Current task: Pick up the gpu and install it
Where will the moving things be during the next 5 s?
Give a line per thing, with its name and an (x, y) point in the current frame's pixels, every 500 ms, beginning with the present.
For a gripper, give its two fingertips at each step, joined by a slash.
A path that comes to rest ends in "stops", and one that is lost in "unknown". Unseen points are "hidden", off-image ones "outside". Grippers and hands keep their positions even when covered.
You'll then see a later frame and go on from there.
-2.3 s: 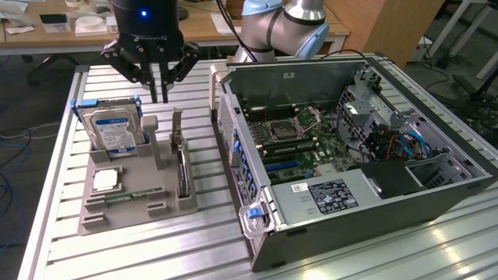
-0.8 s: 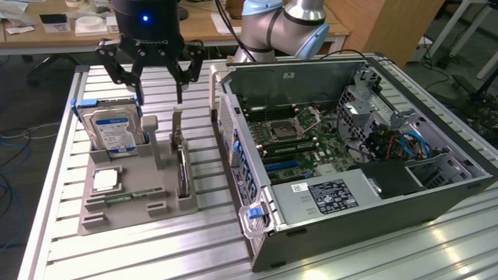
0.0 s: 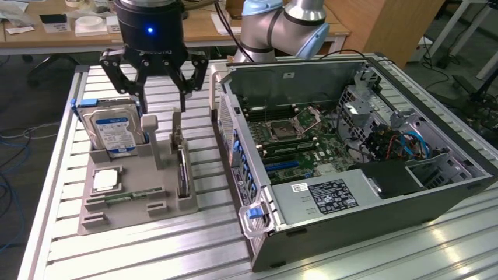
gripper: (181, 110)/(147, 111) (182, 111)/(148, 113) (182, 113)/(148, 114) (183, 115)/(149, 117) (183, 117)/(149, 119) (183, 119)/(150, 121) (183, 120)/(150, 122) (184, 122)/(151, 124) (184, 124)/(152, 126) stops

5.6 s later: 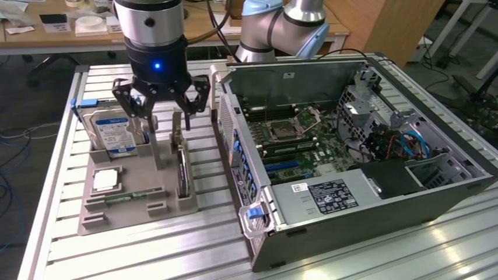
gripper: (186, 128)/(154, 131) (186, 129)/(155, 132) (187, 132)/(155, 134) (187, 133)/(156, 135) (187, 134)/(156, 137) (187, 135)/(156, 138) (187, 136)/(157, 139) (188, 137)/(157, 140) stops

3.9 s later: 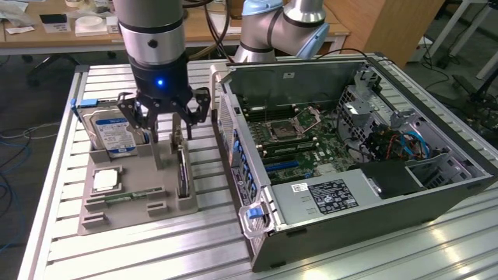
gripper: (188, 138)/(157, 140) (188, 139)/(158, 142) (188, 140)/(158, 143) (189, 141)/(159, 144) (189, 142)/(159, 146) (189, 144)/(159, 147) (189, 145)/(160, 148) (190, 146)/(160, 149) stops

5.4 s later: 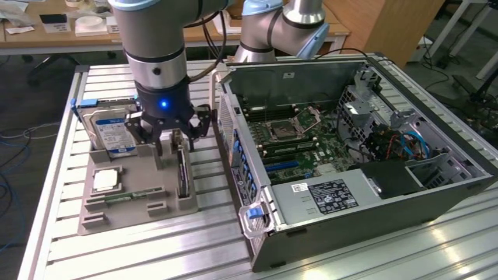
gripper: (190, 150)/(162, 154) (192, 154)/(163, 158) (195, 157)/(166, 160) (195, 160)/(167, 163) (195, 162)/(167, 166) (195, 163)/(167, 166) (195, 163)/(167, 167) stops

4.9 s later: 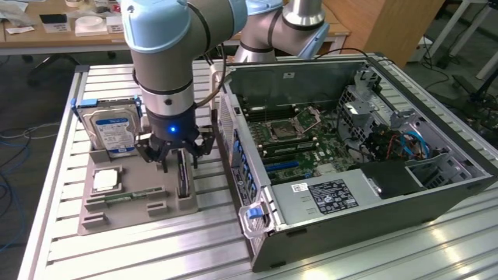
gripper: (194, 166)/(167, 170) (194, 168)/(167, 172) (194, 168)/(167, 172) (192, 169)/(170, 172) (191, 169)/(172, 172) (190, 169)/(174, 172) (188, 170)/(176, 172) (187, 170)/(177, 171) (187, 170)/(177, 171) (187, 169)/(177, 170) (186, 163)/(176, 164)

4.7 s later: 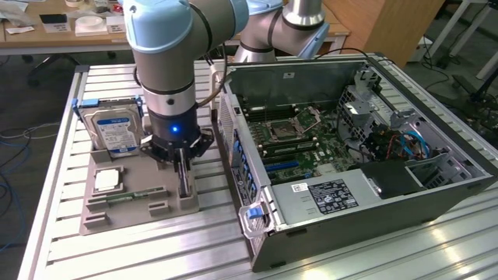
graphics card with metal bracket: (181, 159) (180, 152) (179, 145) (178, 138) (177, 129) (176, 120) (175, 111) (174, 101) (172, 92) (171, 84) (170, 78)
gripper: (186, 167)/(177, 168) (186, 160)/(176, 162) (185, 153)/(175, 154) (184, 145)/(174, 147) (183, 137)/(173, 138) (182, 128)/(171, 129) (181, 120)/(170, 121) (180, 110)/(169, 111) (179, 99)/(167, 100) (178, 90)/(165, 91) (178, 88)/(165, 89)

